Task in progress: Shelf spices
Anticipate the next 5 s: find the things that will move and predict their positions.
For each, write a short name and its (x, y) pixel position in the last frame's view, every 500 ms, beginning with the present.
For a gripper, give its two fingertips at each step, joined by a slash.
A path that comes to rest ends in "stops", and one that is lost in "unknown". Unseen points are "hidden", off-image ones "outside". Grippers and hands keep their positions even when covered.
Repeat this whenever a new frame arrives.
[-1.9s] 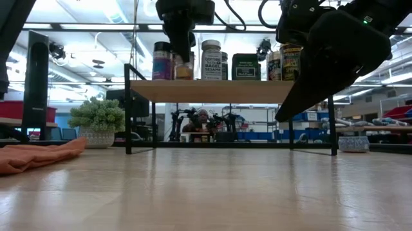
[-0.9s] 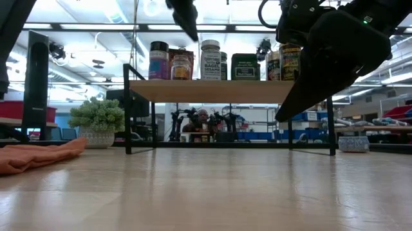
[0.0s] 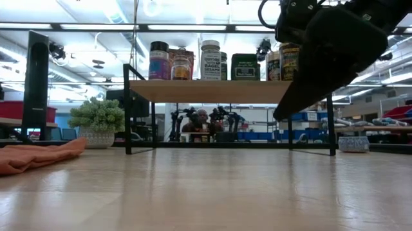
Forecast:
small glass spice jar with amber label: (181, 68) (181, 68) (181, 68) (181, 68) (184, 70) (188, 71) (189, 72) stops
robot's left gripper: outside (178, 16)/outside (163, 62)/(156, 49) (132, 60)/(118, 45) (129, 62)/(114, 48) (129, 61)/(115, 47) (129, 59)/(114, 50) (129, 59)/(114, 50) (129, 59)/(114, 49) (130, 54)/(115, 41) (116, 49)/(97, 35)
robot's right gripper: (276, 118)/(276, 120) (241, 80)/(246, 93) (204, 48)/(211, 62) (167, 63)/(168, 63) (171, 67)/(171, 67) (186, 70)/(186, 70) (188, 57)/(188, 57) (215, 59)/(215, 59) (240, 53)/(240, 54) (256, 78)/(256, 79) (300, 63)/(298, 65)

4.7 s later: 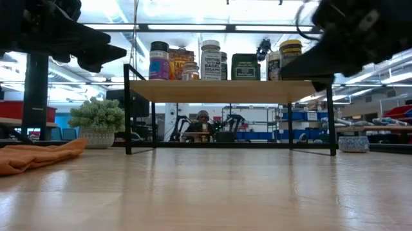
robot's left gripper: (126, 52)/(110, 39) (111, 52)/(92, 39) (108, 49)/(89, 36) (109, 59)/(91, 46) (108, 57)/(89, 45) (108, 47)/(89, 32) (108, 47)/(88, 30) (109, 48)/(90, 31) (110, 53)/(93, 36) (111, 55)/(96, 37) (111, 55)/(96, 38)
robot's right gripper: (278, 73)/(277, 75) (300, 64)/(299, 65) (298, 66)/(296, 67) (298, 64)/(296, 66) (298, 63)/(297, 65) (297, 59)/(296, 61) (319, 39)/(317, 41) (328, 61)/(327, 63) (322, 70)/(321, 71) (330, 74)/(328, 76) (334, 60)/(332, 61)

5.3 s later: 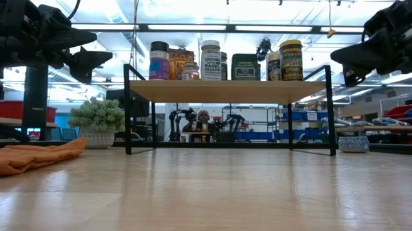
robot's left gripper: (111, 56)/(96, 38) (111, 56)/(96, 38) (112, 56)/(98, 40) (112, 55)/(98, 38) (107, 51)/(98, 44) (99, 47)/(98, 46) stops
robot's right gripper: (331, 57)/(330, 58) (327, 63)/(325, 65) (328, 89)/(327, 90) (329, 98)/(327, 99) stops

